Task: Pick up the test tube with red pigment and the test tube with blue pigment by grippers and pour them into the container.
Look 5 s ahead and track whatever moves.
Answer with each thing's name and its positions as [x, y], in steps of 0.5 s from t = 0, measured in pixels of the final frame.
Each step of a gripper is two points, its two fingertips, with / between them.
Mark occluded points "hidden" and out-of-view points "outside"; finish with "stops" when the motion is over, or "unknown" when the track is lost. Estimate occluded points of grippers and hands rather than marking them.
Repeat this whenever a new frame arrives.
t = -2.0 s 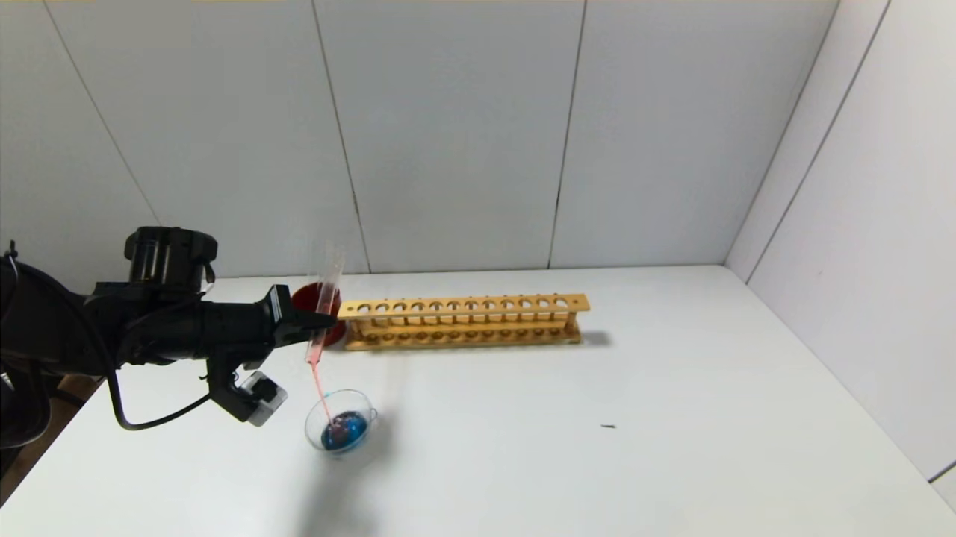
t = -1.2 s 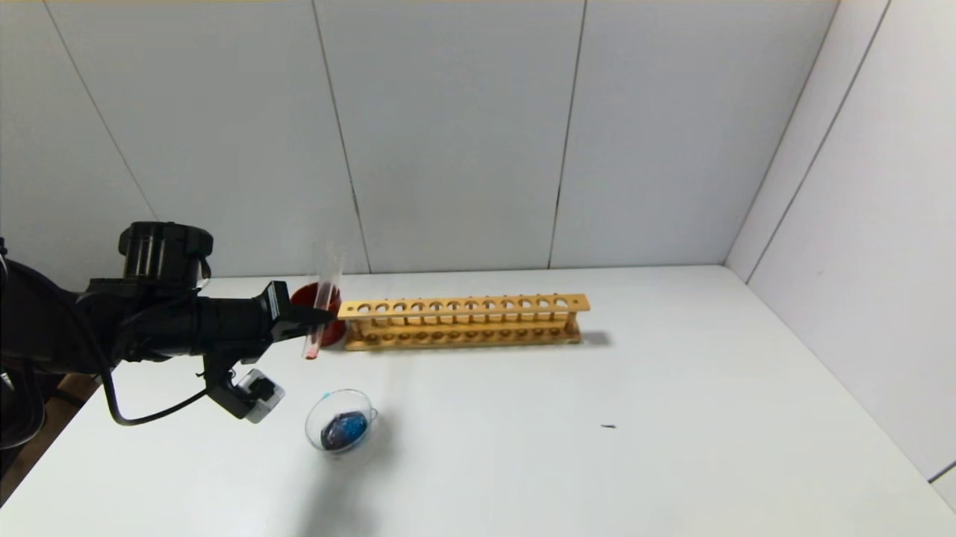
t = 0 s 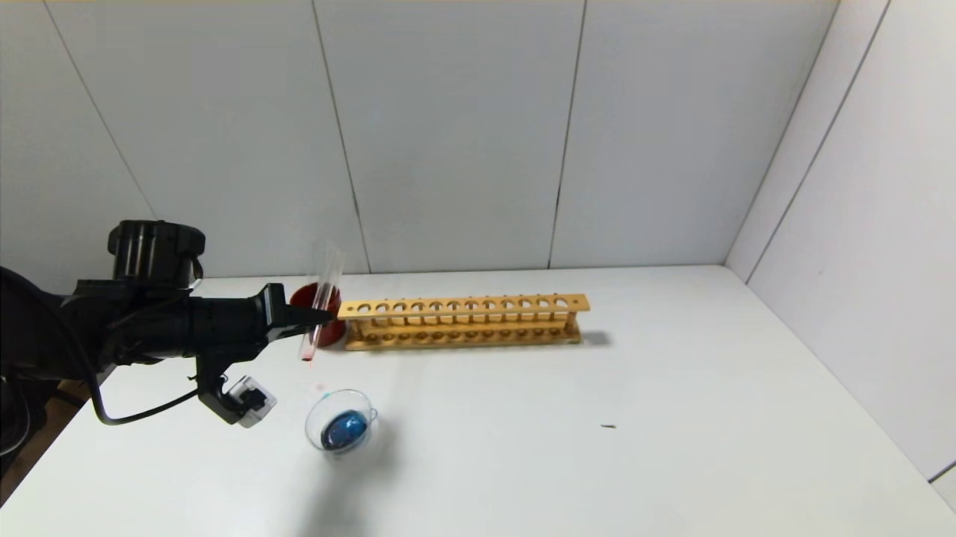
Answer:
clear test tube with red pigment: [317, 319] [313, 317] [281, 298] [267, 276] [252, 255] [240, 234] [257, 238] [274, 243] [285, 261] [296, 272] [301, 277]
robot's left gripper: [328, 315]/[323, 320] [326, 317]/[320, 322] [292, 296]/[289, 306] [279, 276]/[284, 287] [270, 221]/[280, 226] [235, 205]/[244, 207] [248, 198]/[256, 199] [265, 217]/[272, 217] [277, 236]/[284, 236] [291, 243]/[298, 243] [297, 249]/[304, 249]

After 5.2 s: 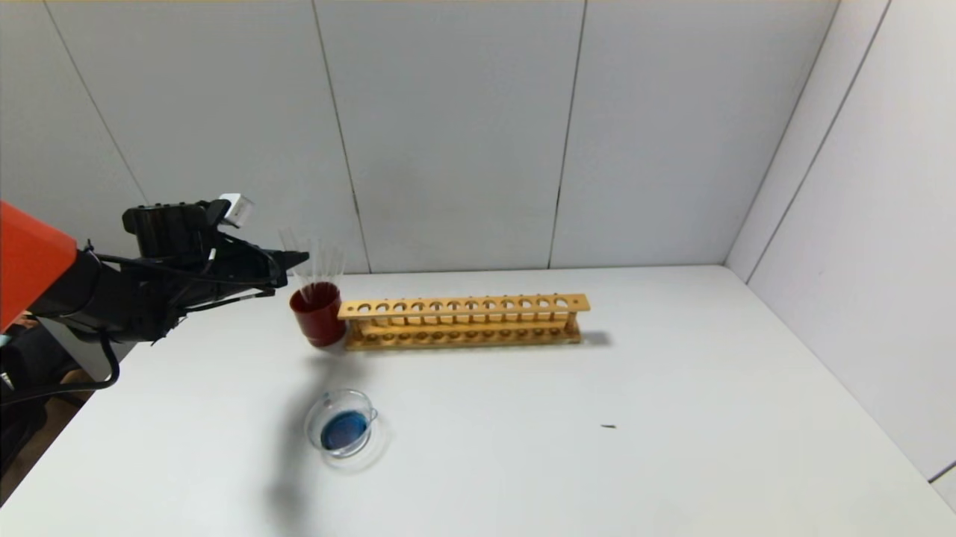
robot's left gripper: [298, 250]/[304, 251] [296, 250]/[311, 251] [279, 235]/[321, 238] [240, 197]/[289, 199] [93, 120]/[164, 121] outside outside outside outside outside outside

